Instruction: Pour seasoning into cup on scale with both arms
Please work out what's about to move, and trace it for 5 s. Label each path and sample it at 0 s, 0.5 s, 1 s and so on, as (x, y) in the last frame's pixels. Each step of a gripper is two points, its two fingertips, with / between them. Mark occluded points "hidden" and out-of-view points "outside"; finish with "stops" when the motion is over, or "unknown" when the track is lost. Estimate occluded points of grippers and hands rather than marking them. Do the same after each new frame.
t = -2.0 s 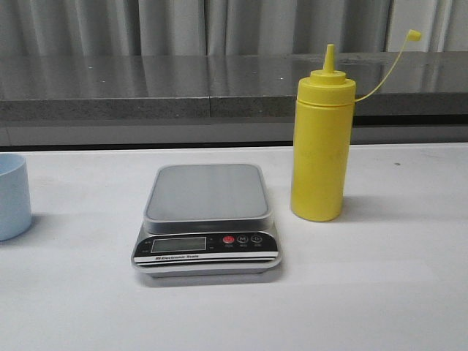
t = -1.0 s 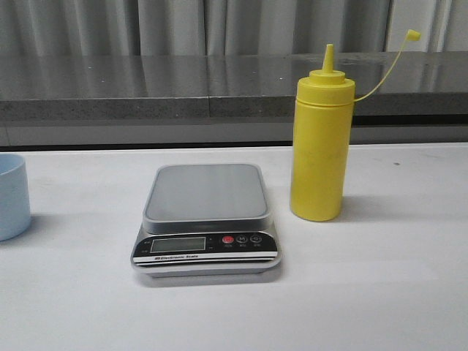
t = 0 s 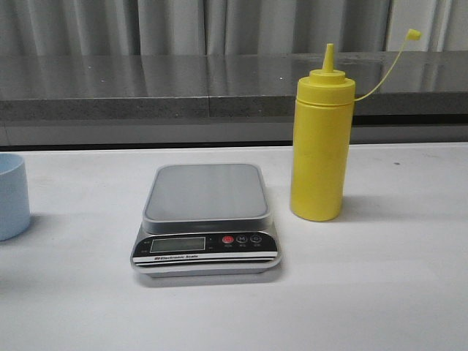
light blue plastic cup: (1, 196) (1, 196) (1, 196) (2, 193) (5, 190) (7, 187) (85, 118) (168, 114) (195, 148) (195, 151) (199, 151)
robot's left gripper: outside outside outside outside outside outside (33, 73)/(35, 73) (140, 93)/(142, 93) (172, 128)/(174, 128) (172, 133)/(175, 133) (165, 120)/(201, 118)

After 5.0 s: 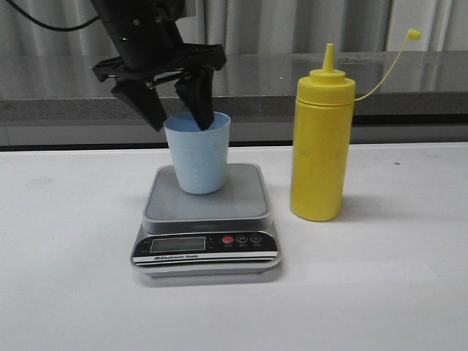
robot's left gripper: (165, 120)/(201, 118) (140, 43)/(181, 37) outside outside stops
robot's right gripper: outside outside outside outside outside outside outside outside outside outside (421, 120)/outside

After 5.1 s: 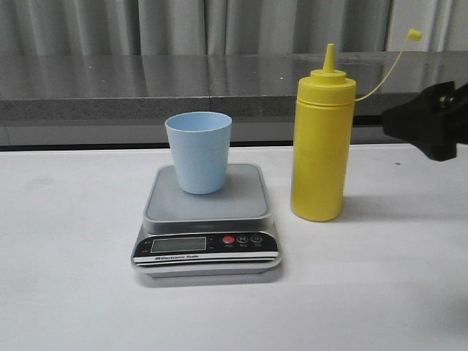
yellow squeeze bottle: (322, 143) (322, 143) (322, 143) (322, 143) (322, 143) (323, 138) (323, 132) (322, 126) (321, 116) (321, 107) (316, 97)
robot's right gripper: (403, 120)/(457, 105) (352, 142)/(400, 128) (324, 144)/(366, 129) (305, 142)/(345, 130) (301, 149)/(339, 139) (303, 146)/(334, 138) (314, 135)/(345, 118) (308, 141)/(326, 109) (297, 129)/(300, 91) (312, 125)/(306, 86) (316, 116)/(306, 77)

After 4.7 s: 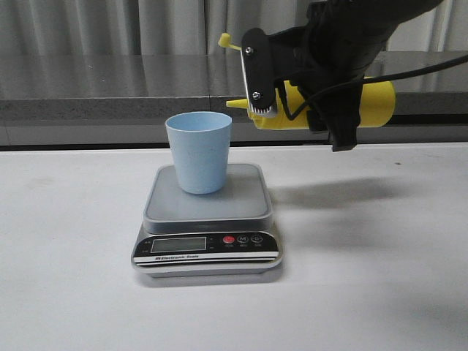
yellow squeeze bottle: (320, 103) (314, 94) (312, 91) (305, 62) (318, 41) (329, 43) (340, 75) (342, 107) (333, 138) (334, 144) (335, 144)
robot's right gripper: (316, 120)/(308, 81) (311, 111)/(298, 72) (308, 108)/(300, 67) (291, 81)/(302, 39) (307, 18)/outside (301, 40)/(336, 27) (326, 74)/(366, 65) (318, 107)/(356, 99) (308, 146)/(344, 137) (308, 151)/(350, 140) (310, 158)/(355, 146)

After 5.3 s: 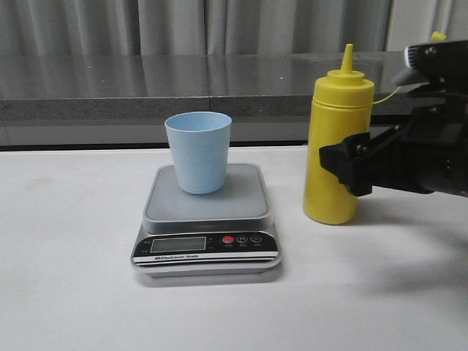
robot's right gripper: (332, 159)/(381, 147) (405, 85)/(465, 80) outside outside stops

